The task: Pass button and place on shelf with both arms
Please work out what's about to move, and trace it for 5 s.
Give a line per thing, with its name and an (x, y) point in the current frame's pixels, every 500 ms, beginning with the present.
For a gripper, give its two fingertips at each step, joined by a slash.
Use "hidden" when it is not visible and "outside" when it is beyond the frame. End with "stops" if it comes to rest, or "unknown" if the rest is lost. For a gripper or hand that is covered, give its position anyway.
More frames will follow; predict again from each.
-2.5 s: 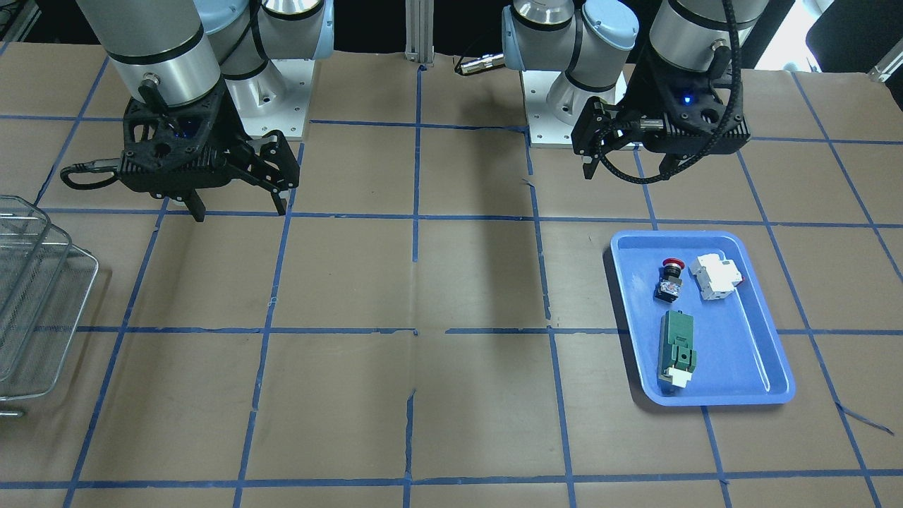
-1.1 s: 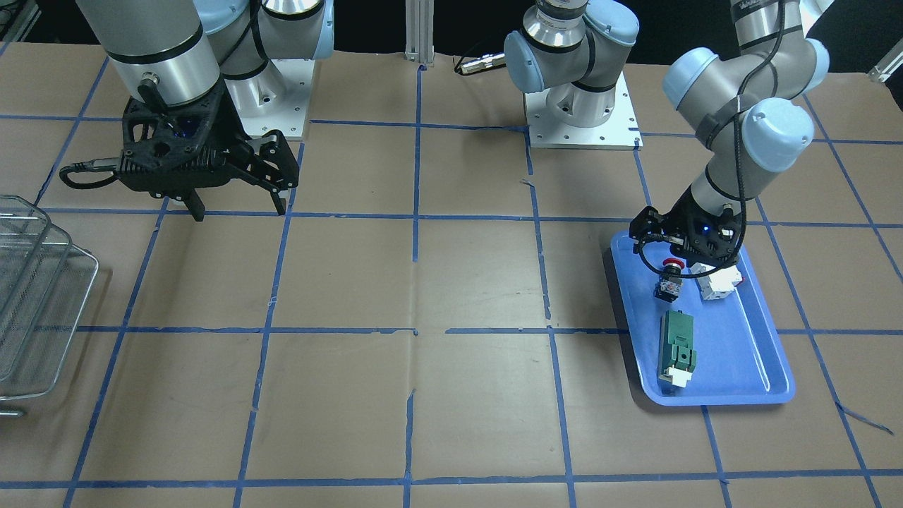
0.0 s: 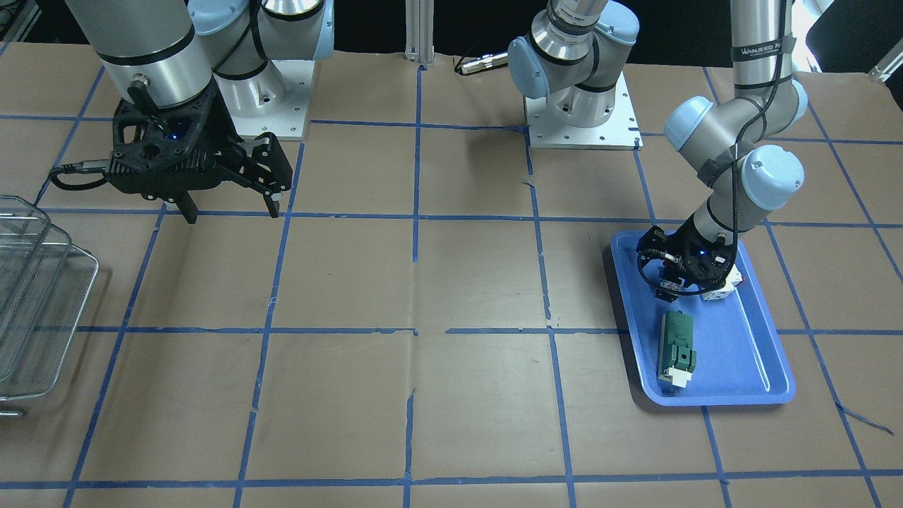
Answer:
red-capped black push button: (669, 279) (663, 279) (653, 276) (604, 255) (513, 224) (412, 198) (357, 183) (352, 181) stops
robot's left gripper: (683, 284)/(641, 266) (671, 283)/(651, 273) (664, 280)/(649, 273) (631, 265)/(614, 255) (505, 227)/(491, 210) (412, 207)/(405, 188) (366, 203)/(361, 184) stops
robot's right gripper: (273, 213)/(198, 218) (255, 217)/(179, 220) (146, 218)/(65, 216) (80, 210)/outside (109, 189)/(60, 206) (143, 180)/(119, 207) (161, 187)/(151, 219) (216, 185)/(204, 216) (310, 163)/(290, 197) (341, 149)/(324, 183) (344, 149)/(327, 182)

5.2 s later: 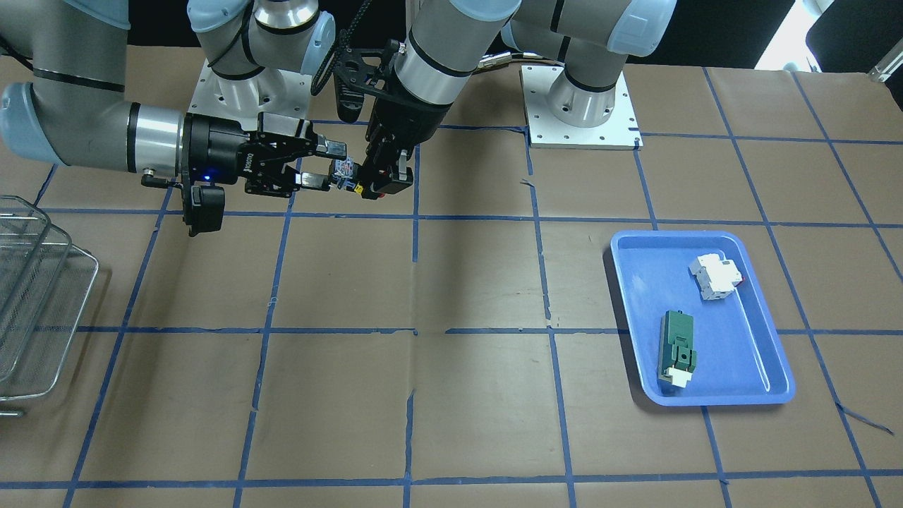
red-capped black push button: (351, 179) (345, 180) (339, 180) (304, 190) (173, 229) (62, 251) hidden hidden hidden hidden hidden
robot's left gripper: (366, 196)/(364, 178) (366, 196)/(363, 178) (370, 202)/(363, 166) (416, 214)/(395, 163) (544, 194)/(498, 152) (642, 180)/(579, 159) (660, 178)/(593, 171) (664, 180)/(594, 177) stops
robot's right gripper: (346, 151)/(330, 182) (348, 163)/(342, 175) (345, 165)/(338, 177) (297, 169)/(287, 182) (158, 209)/(140, 220) (8, 235)/outside outside outside outside (56, 212)/outside (196, 201)/(118, 198)

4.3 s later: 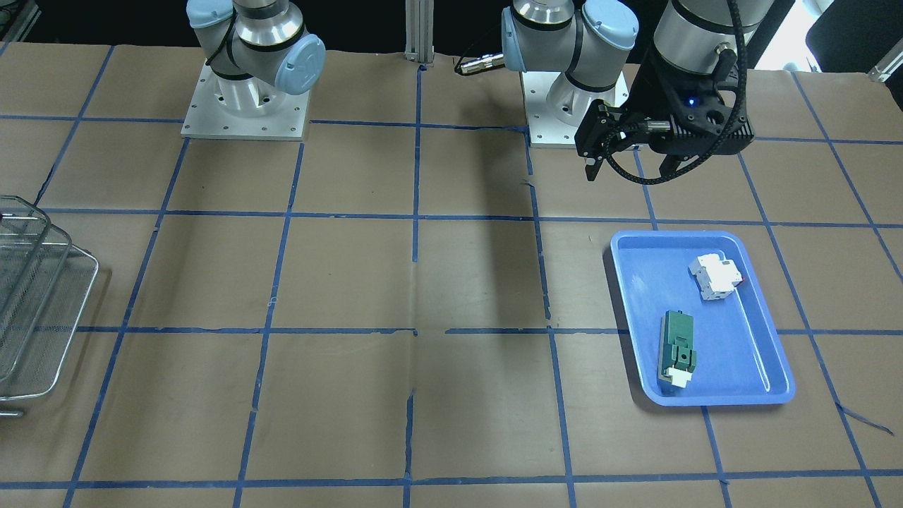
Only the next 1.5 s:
robot's right gripper: outside (144, 201)/(64, 201) (232, 205)/(154, 200) (255, 205)/(177, 200)

